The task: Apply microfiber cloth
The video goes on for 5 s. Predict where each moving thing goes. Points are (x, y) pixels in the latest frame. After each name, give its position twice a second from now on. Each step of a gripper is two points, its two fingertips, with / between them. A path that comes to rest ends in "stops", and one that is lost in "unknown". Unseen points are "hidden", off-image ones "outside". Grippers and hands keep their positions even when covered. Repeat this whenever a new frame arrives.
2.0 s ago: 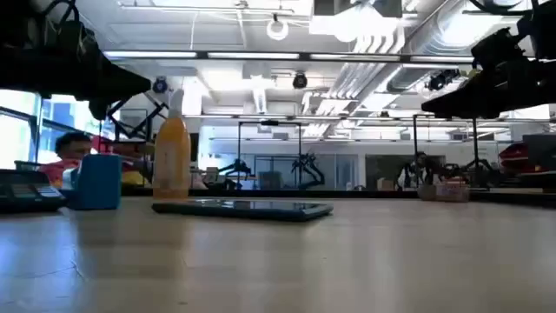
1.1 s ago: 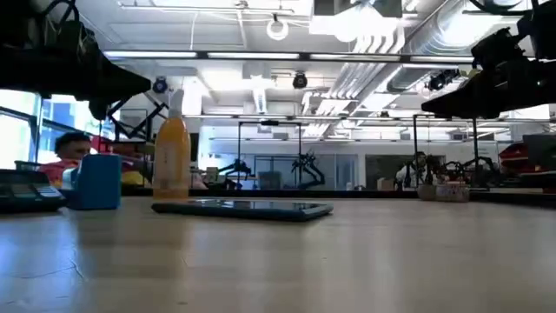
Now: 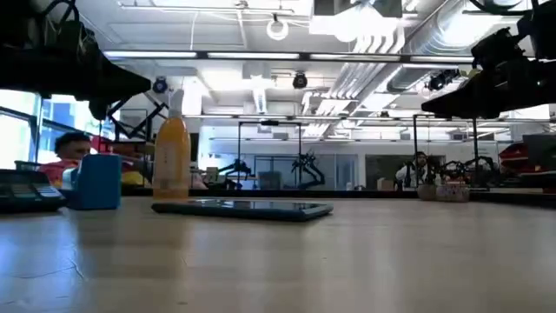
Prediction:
dark tablet: (242, 210) (242, 210) (242, 210) (242, 210) (242, 210) (241, 209) (234, 209) (232, 209) (248, 211) (326, 213) (380, 214)
left gripper: (150, 83)/(149, 88) (146, 80)/(144, 86) (140, 23)/(141, 31) (141, 14)/(143, 21) (163, 61)/(163, 69) (173, 78)/(173, 87) (183, 105)/(182, 112) (187, 117)/(185, 123) (188, 117)/(185, 123) (187, 117)/(184, 123) (207, 140)/(203, 145)
right gripper: (422, 105)/(423, 110) (422, 105)/(423, 110) (425, 34)/(426, 41) (378, 23)/(379, 31) (325, 83)/(322, 83) (319, 182)/(301, 151) (301, 205)/(288, 182) (294, 214)/(294, 202) (294, 197)/(291, 190) (358, 188)/(353, 186) (451, 195)/(427, 181)

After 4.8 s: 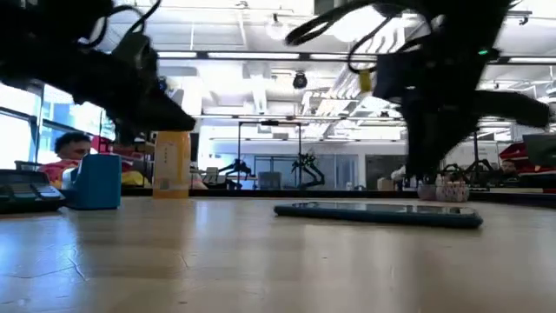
dark tablet: (380, 214) (380, 214) (348, 215) (344, 215) (339, 216) (332, 186) (328, 164) (324, 138) (292, 106) (264, 87) (252, 83)
left gripper: (195, 122)/(192, 128) (227, 167)/(221, 171) (253, 198)/(247, 199) (260, 204)/(255, 204) (260, 204)/(255, 204) (260, 204)/(254, 204) (257, 174)/(251, 176) (256, 64)/(241, 66) (256, 34)/(241, 23) (256, 61)/(248, 40) (259, 68)/(253, 47)
right gripper: (422, 181)/(410, 177) (494, 216)/(453, 186) (439, 208)/(401, 168) (453, 178)/(400, 143) (414, 212)/(367, 169) (374, 191)/(345, 150) (361, 158)/(357, 128) (356, 114)/(349, 106) (324, 62)/(322, 60) (295, 36)/(301, 32) (283, 32)/(284, 24)

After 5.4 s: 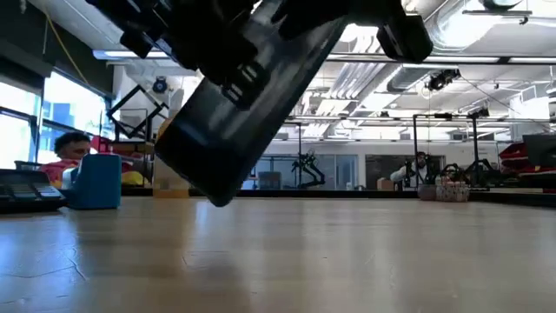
dark tablet: (250, 97) (252, 67) (253, 37) (255, 13) (255, 14) (259, 15) (265, 18) (273, 24) (319, 50) (350, 62) (363, 42)

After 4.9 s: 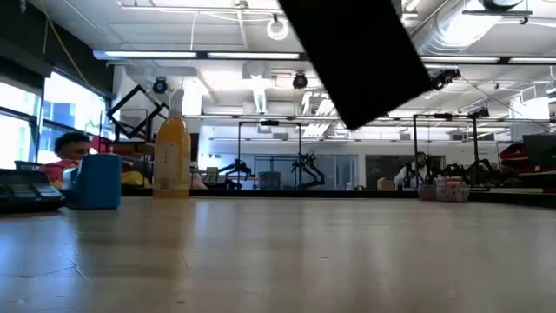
dark tablet: (354, 45) (402, 30) (418, 52) (424, 63) (442, 69) (451, 72) (453, 72) (455, 72) (455, 72) (437, 69) (398, 66)
orange spray bottle: (172, 146) (172, 146) (172, 146) (172, 146) (172, 146) (172, 146) (172, 146) (172, 146) (173, 146) (170, 141) (172, 125)
left gripper: outside outside outside (193, 33)/(196, 30) (181, 75)/(187, 71) (170, 91)/(182, 89) (170, 96)/(186, 96) (172, 100)/(186, 99) (173, 100)/(184, 98) (174, 90)/(181, 86) (175, 57)/(180, 55)
right gripper: outside outside outside outside (412, 24)/(407, 21) (413, 24)/(408, 21) (416, 24)/(410, 21) (417, 24)/(412, 21) (417, 24)/(412, 21) (403, 21)/(398, 18) (371, 19)/(367, 16)

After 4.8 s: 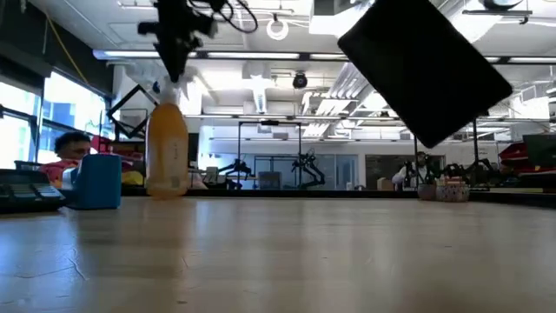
dark tablet: (424, 66) (360, 66) (322, 78) (309, 82) (327, 67) (361, 54) (363, 57) (324, 49) (310, 53) (301, 56) (306, 58)
orange spray bottle: (168, 136) (179, 108) (171, 88) (196, 99) (266, 98) (267, 98) (268, 104) (272, 105) (293, 108) (306, 110) (311, 112)
left gripper: (174, 82)/(179, 78) (176, 21)/(183, 20) outside (174, 6)/(198, 0) outside outside outside outside outside (283, 41)/(293, 7) (292, 28)/(300, 6)
right gripper: (393, 19)/(388, 17) (339, 19)/(334, 16) (308, 27)/(301, 23) (290, 33)/(283, 30) outside outside outside outside outside (297, 21)/(292, 17) (301, 22)/(296, 19)

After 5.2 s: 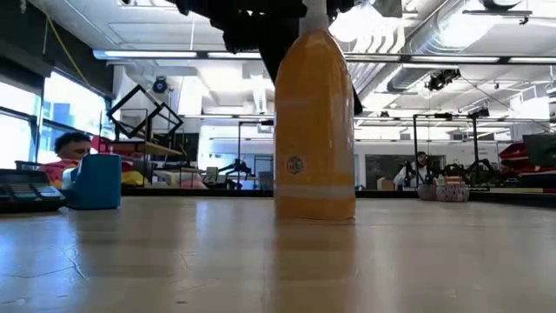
dark tablet: (308, 59) (319, 42) (324, 37) (326, 38) (329, 40) (330, 39) (331, 38) (327, 31) stops
left gripper: (300, 37)/(306, 10) (282, 3)/(294, 0) (291, 0)/(300, 0) (292, 4)/(300, 0) (291, 13)/(298, 1) (284, 28)/(286, 3) (281, 30)/(278, 0) outside outside outside (248, 0)/(252, 0)
right gripper: (303, 23)/(298, 20) (312, 7)/(307, 3) (317, 3)/(312, 1) (319, 5)/(314, 2) (321, 6)/(316, 3) (322, 5)/(317, 2) (323, 4)/(318, 2) outside outside outside outside

